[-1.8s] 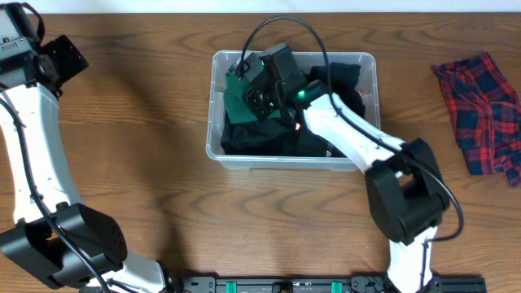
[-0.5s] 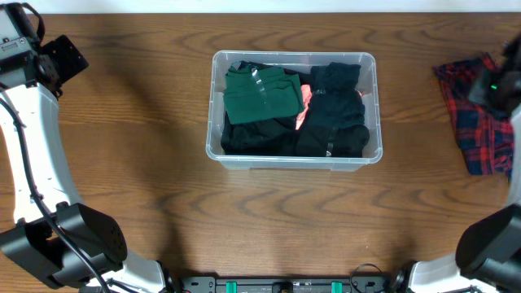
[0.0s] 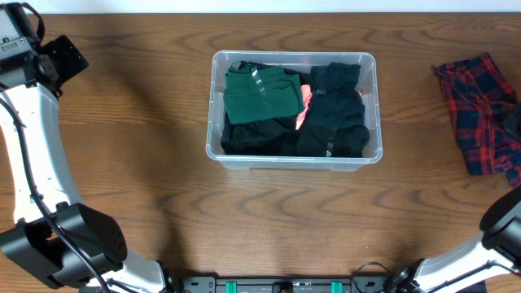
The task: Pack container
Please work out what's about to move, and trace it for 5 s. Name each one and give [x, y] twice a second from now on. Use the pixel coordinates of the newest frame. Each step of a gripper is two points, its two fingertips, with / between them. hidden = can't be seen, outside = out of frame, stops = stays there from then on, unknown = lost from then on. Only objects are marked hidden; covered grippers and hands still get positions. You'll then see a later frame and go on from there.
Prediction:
red and navy plaid shirt: [483, 116] [481, 114] [462, 111] [453, 114] [453, 114] [453, 114] [453, 114] [453, 114] [455, 113] [460, 105] [420, 44]
robot's right gripper: outside [493, 151]/[493, 151] [449, 139]/[449, 139] [433, 133]/[433, 133] [489, 91]/[508, 104] [505, 87]/outside [484, 85]/[514, 103] [472, 94]/[499, 112] [477, 102]/[485, 107] [485, 94]/[486, 95] [427, 8]/[428, 8]

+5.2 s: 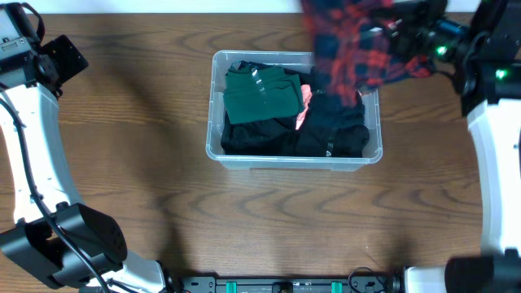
red and navy plaid shirt: [358, 44] [336, 66] [314, 89] [291, 112] [291, 110] [291, 108] stops
robot's right gripper: [368, 13]/[370, 11] [324, 86]/[325, 84] [300, 99]/[300, 97] [298, 106]/[298, 104] [291, 108]/[291, 107] [279, 102]/[290, 61] [280, 65]/[289, 52] [284, 83]/[288, 79] [283, 78]/[291, 72] [304, 81]/[317, 71] [314, 93]/[324, 87]

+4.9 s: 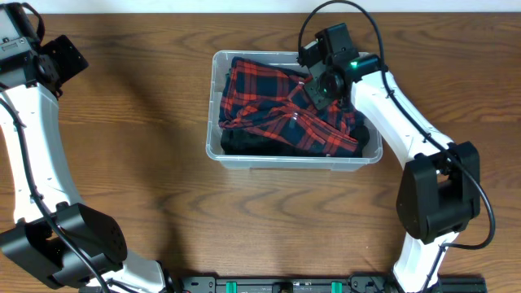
robot's right gripper: [315, 95]/[324, 89] [340, 70]/[359, 62] [388, 86]/[421, 73] [383, 158]/[437, 134] [380, 165]/[432, 143] [387, 121]/[447, 89] [364, 148]/[420, 114] [354, 169]/[404, 145] [363, 165]/[413, 150] [368, 169]/[415, 159] [369, 169]/[415, 159]

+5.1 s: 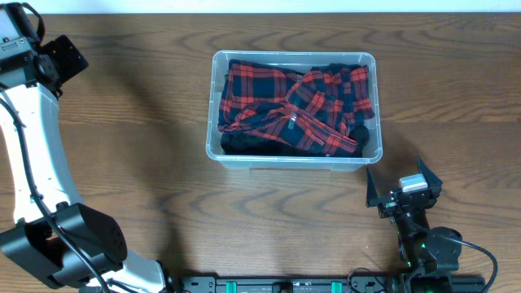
robot's left gripper: [27, 82]/[66, 57] [26, 82]/[66, 56] [34, 82]/[75, 58] [68, 93]/[110, 74] [92, 129]/[133, 110] [119, 179]/[153, 158] [129, 197]/[160, 176] [137, 175]/[176, 166] [132, 168]/[175, 162] stops

